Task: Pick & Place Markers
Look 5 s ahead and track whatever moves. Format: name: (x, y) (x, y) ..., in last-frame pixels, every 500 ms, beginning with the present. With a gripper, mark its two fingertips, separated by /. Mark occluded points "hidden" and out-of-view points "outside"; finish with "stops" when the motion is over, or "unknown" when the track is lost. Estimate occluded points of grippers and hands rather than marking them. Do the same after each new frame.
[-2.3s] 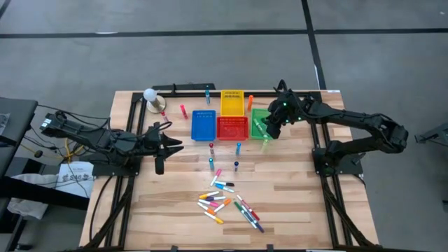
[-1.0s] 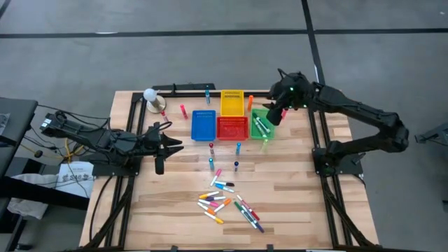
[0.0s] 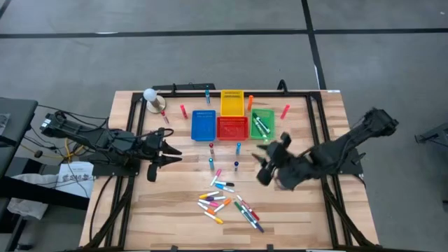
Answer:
robot's right gripper: (252, 154)/(256, 147) (242, 170)/(246, 164) (261, 158)/(265, 153) (263, 167)/(265, 163) (246, 172)/(249, 166) (242, 178)/(244, 171) (239, 176)/(242, 169) (236, 173)/(241, 164) (235, 170)/(240, 161) (234, 169)/(238, 160) (232, 167)/(236, 158)

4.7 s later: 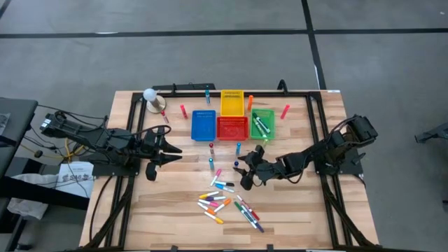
navy-capped white marker: (236, 167) (236, 167) (236, 167) (234, 168) (230, 170) (242, 150) (254, 130) (264, 115) (265, 119) (266, 124) (262, 126)
robot's left gripper: (183, 152)/(182, 157) (183, 152)/(182, 157) (183, 152)/(182, 157) (183, 152)/(182, 157) (183, 152)/(182, 157) (183, 153)/(182, 157) (183, 150)/(183, 154) (182, 136)/(183, 140) stops
robot's right gripper: (233, 167)/(237, 158) (232, 167)/(236, 158) (233, 165)/(235, 160) (233, 166)/(234, 163) (228, 167)/(229, 164) (234, 152)/(236, 149) (255, 113)/(257, 110) (257, 105)/(259, 103) (260, 112)/(261, 110) (260, 116)/(261, 114) (259, 117)/(262, 113)

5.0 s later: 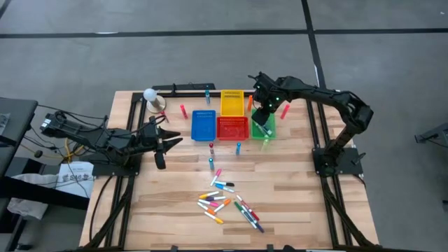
robot's left gripper: (182, 134)/(183, 138) (181, 132)/(182, 136) (180, 125)/(182, 129) (192, 125)/(193, 129) (198, 130)/(198, 135) (204, 133)/(204, 140) (204, 138)/(204, 145) (204, 140)/(204, 147) (205, 142)/(204, 151) (207, 145)/(206, 153) (209, 143)/(208, 151)
robot's right gripper: (259, 117)/(262, 113) (256, 105)/(259, 102) (257, 84)/(262, 81) (252, 108)/(256, 104) (261, 122)/(263, 118) (271, 111)/(274, 106) (271, 111)/(273, 106) (271, 111)/(273, 106) (271, 111)/(273, 106) (270, 115)/(272, 110) (270, 115)/(272, 110)

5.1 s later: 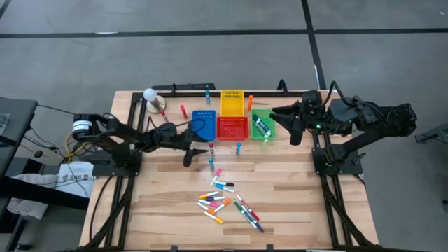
red-capped white marker: (211, 148) (211, 148) (211, 148) (211, 148) (211, 148) (212, 148) (212, 148) (211, 145) (210, 136) (204, 124) (197, 120)
robot's left gripper: (209, 143)/(209, 151) (212, 142)/(211, 151) (213, 142)/(213, 150) (216, 143)/(215, 151) (216, 145)/(216, 149) (216, 145)/(216, 148) (216, 144)/(216, 147) (215, 141)/(215, 145) (212, 131)/(212, 135) (203, 118)/(204, 121) (193, 111)/(193, 115)
robot's right gripper: (270, 115)/(272, 110) (270, 118)/(271, 113) (270, 117)/(271, 113) (270, 118)/(272, 113) (270, 119)/(272, 114) (270, 120)/(272, 115) (270, 120)/(272, 115) (270, 120)/(272, 115) (266, 117)/(269, 112) (243, 121)/(245, 115) (212, 121)/(215, 115)

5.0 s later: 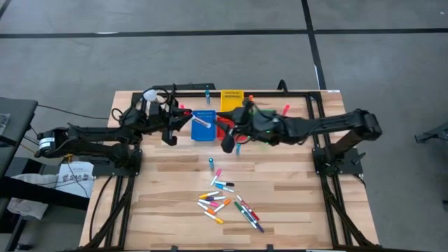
red-capped white marker: (197, 120) (200, 122) (203, 128) (203, 128) (203, 127) (204, 129) (216, 116) (250, 115) (263, 120) (261, 121) (256, 125)
robot's left gripper: (193, 111)/(193, 115) (197, 115)/(197, 118) (199, 120)/(199, 124) (199, 119)/(199, 123) (199, 119)/(199, 123) (197, 110)/(197, 119) (185, 99)/(185, 106) (177, 93)/(180, 100) (178, 95)/(181, 101) (180, 99)/(183, 105) (180, 100)/(183, 106)
robot's right gripper: (212, 121)/(215, 115) (203, 131)/(208, 120) (200, 135)/(205, 124) (200, 127)/(201, 123) (200, 127)/(200, 125) (200, 127)/(200, 125) (212, 116)/(213, 114) (250, 112)/(251, 111) (260, 122)/(262, 120) (260, 118)/(263, 116) (263, 117)/(265, 114)

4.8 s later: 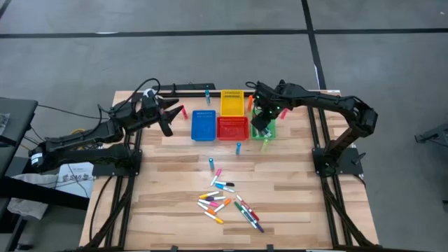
robot's left gripper: (180, 100)/(183, 106) (178, 103)/(182, 109) (168, 111)/(173, 115) (156, 108)/(163, 112) (155, 104)/(162, 106) (162, 109)/(168, 113) (162, 122)/(167, 125) (159, 124)/(166, 128) (156, 125)/(164, 128) (157, 124)/(165, 127) (158, 120)/(166, 123)
robot's right gripper: (262, 121)/(265, 118) (266, 107)/(269, 104) (273, 102)/(275, 100) (274, 99)/(277, 96) (281, 69)/(284, 66) (288, 64)/(292, 61) stops

